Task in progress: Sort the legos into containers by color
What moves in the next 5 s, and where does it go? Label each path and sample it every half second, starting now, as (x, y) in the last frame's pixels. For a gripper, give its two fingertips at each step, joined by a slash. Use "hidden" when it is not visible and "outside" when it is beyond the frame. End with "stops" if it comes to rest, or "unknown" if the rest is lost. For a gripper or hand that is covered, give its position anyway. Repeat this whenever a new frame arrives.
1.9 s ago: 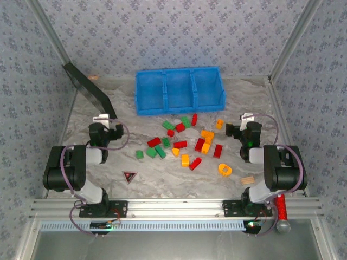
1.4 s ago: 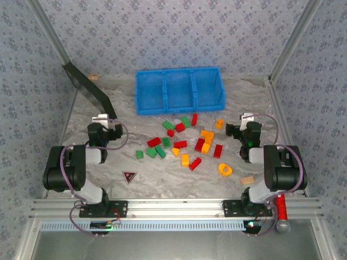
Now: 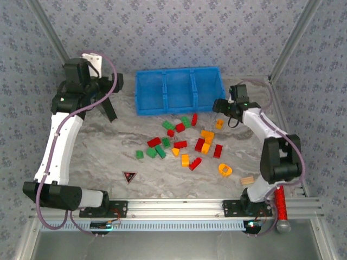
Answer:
small yellow brick: (219, 124) (219, 124) (219, 125) (218, 112) (215, 94) (211, 98) (208, 103) stops
small green brick: (140, 154) (140, 154) (140, 154) (140, 154) (140, 154) (140, 155) (140, 155) (141, 151) (142, 146) hidden hidden
robot's left gripper: (95, 75)/(118, 76) (106, 81)/(128, 84) (106, 86)/(128, 89) (104, 105)/(125, 106) (116, 144)/(135, 140) (124, 153)/(141, 148) (132, 155)/(146, 152) (134, 156)/(142, 154) (139, 146)/(143, 145) (148, 102)/(153, 101) (148, 100)/(152, 99)
robot's right gripper: (217, 107)/(231, 111) (215, 116)/(227, 120) (217, 121)/(223, 123) (216, 112)/(222, 114) (209, 87)/(215, 87) (206, 96)/(212, 96) (204, 96)/(212, 96) (206, 92)/(215, 92) (217, 123)/(232, 124) (217, 154)/(233, 161) (217, 167)/(234, 176)

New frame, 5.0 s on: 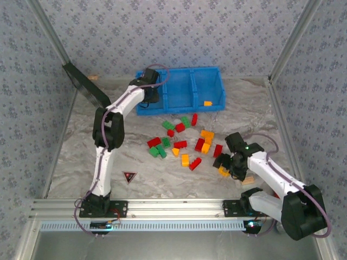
yellow ring-shaped piece: (225, 170) (226, 171) (225, 167) (221, 145) hidden (209, 97) stops
long red brick: (195, 164) (195, 164) (195, 164) (195, 164) (195, 164) (195, 164) (195, 164) hidden hidden (187, 132) hidden
robot's left gripper: (148, 100)/(152, 99) (148, 101)/(155, 101) (149, 92)/(159, 92) (150, 130)/(162, 132) (165, 153)/(176, 158) (189, 152)/(200, 160) (193, 156)/(203, 164) (195, 161)/(202, 167) (196, 163)/(199, 166) (187, 128)/(191, 130) (185, 87)/(188, 87)
robot's right gripper: (217, 167)/(234, 176) (217, 169)/(231, 177) (220, 170)/(231, 176) (214, 135)/(225, 138) (206, 97)/(216, 97) (206, 94)/(216, 94) (203, 96)/(216, 96) (202, 92)/(214, 92) (211, 89)/(225, 90) (220, 127)/(235, 130) (207, 146)/(222, 150)

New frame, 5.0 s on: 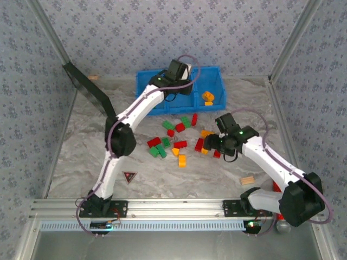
red rectangular brick: (218, 151) (218, 151) (218, 151) (220, 152) (220, 142) hidden hidden (176, 100) stops
robot's left gripper: (185, 87)/(189, 87) (175, 96)/(178, 96) (174, 96)/(181, 96) (179, 90)/(188, 91) (154, 109)/(166, 109) (137, 146)/(148, 141) (136, 156)/(147, 149) (140, 156)/(149, 147) (143, 157)/(153, 147) (145, 157)/(155, 148) (148, 158)/(153, 153)
robot's right gripper: (207, 146)/(222, 150) (215, 154)/(228, 160) (214, 153)/(225, 158) (215, 153)/(224, 156) (217, 154)/(223, 155) (206, 106)/(212, 106) (179, 92)/(184, 91) (173, 102)/(179, 100) (173, 105)/(180, 102) (174, 101)/(181, 99) (181, 97)/(190, 95)

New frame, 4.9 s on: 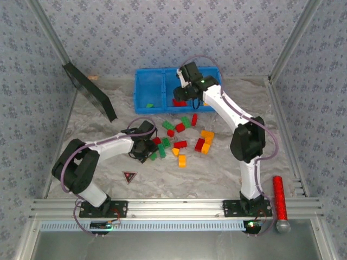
green square brick: (152, 156) (151, 159) (150, 119) (146, 102) (149, 95) (150, 93) hidden hidden (150, 91) stops
yellow square brick: (205, 148) (205, 148) (205, 148) (205, 148) (207, 149) (208, 149) (209, 144) (210, 118) (208, 101) (204, 97) (202, 99)
robot's left gripper: (147, 158)/(155, 151) (148, 158)/(153, 155) (148, 115)/(153, 112) (142, 100)/(147, 96) (144, 96)/(150, 92) (144, 96)/(152, 91) (142, 106)/(153, 103) (136, 131)/(148, 129) (138, 142)/(151, 137) (144, 144)/(156, 138) (147, 143)/(160, 137)
robot's right gripper: (178, 96)/(187, 93) (197, 113)/(209, 112) (203, 138)/(215, 140) (203, 146)/(212, 149) (203, 147)/(211, 150) (204, 147)/(210, 149) (207, 146)/(212, 147) (209, 118)/(214, 119) (206, 94)/(211, 94) (203, 95)/(208, 95) (201, 94)/(210, 94)

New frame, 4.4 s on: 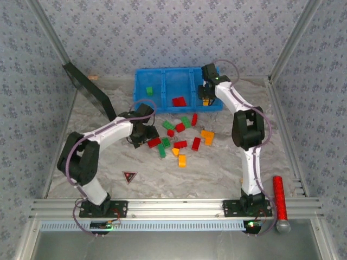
red rectangular brick: (154, 142) (154, 143) (154, 143) (154, 143) (158, 132) (171, 103) (176, 98) (178, 100) (180, 102) stops
robot's left gripper: (142, 144)/(155, 138) (147, 143)/(160, 136) (147, 146)/(161, 139) (149, 147)/(159, 142) (151, 140)/(162, 136) (167, 101)/(178, 98) (174, 97)/(184, 94) (174, 103)/(184, 100) (175, 102)/(185, 98) (174, 99)/(187, 94) (168, 82)/(182, 77)
robot's right gripper: (203, 95)/(208, 95) (201, 94)/(210, 94) (200, 94)/(210, 93) (206, 92)/(216, 92) (206, 124)/(217, 125) (208, 139)/(220, 141) (206, 139)/(217, 141) (206, 139)/(217, 141) (205, 141)/(216, 143) (205, 141)/(214, 142) (206, 141)/(213, 142)

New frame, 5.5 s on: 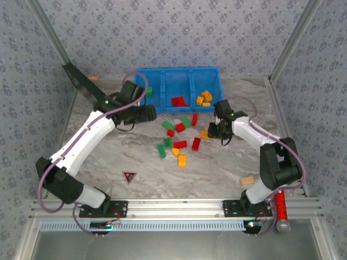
yellow square brick: (214, 135) hidden (208, 95) (207, 98) stops
long green brick: (162, 151) (162, 151) (162, 151) (162, 151) (161, 151) (161, 151) hidden hidden hidden hidden (151, 103)
robot's left gripper: (136, 118)/(152, 115) (137, 148)/(152, 143) (143, 155)/(158, 150) (151, 154)/(166, 151) (155, 156)/(168, 154) (158, 154)/(163, 153) (150, 123)/(154, 122) (145, 98)/(149, 97) (150, 99)/(153, 98) (149, 103)/(155, 102) (148, 104)/(156, 101)
robot's right gripper: (211, 135)/(217, 136) (208, 98)/(214, 99) (204, 92)/(210, 92) (203, 95)/(211, 95) (205, 94)/(215, 94) (211, 105)/(223, 105) (204, 139)/(217, 139) (190, 156)/(205, 157) (186, 161)/(201, 161) (179, 163)/(194, 163) (178, 165)/(188, 164)

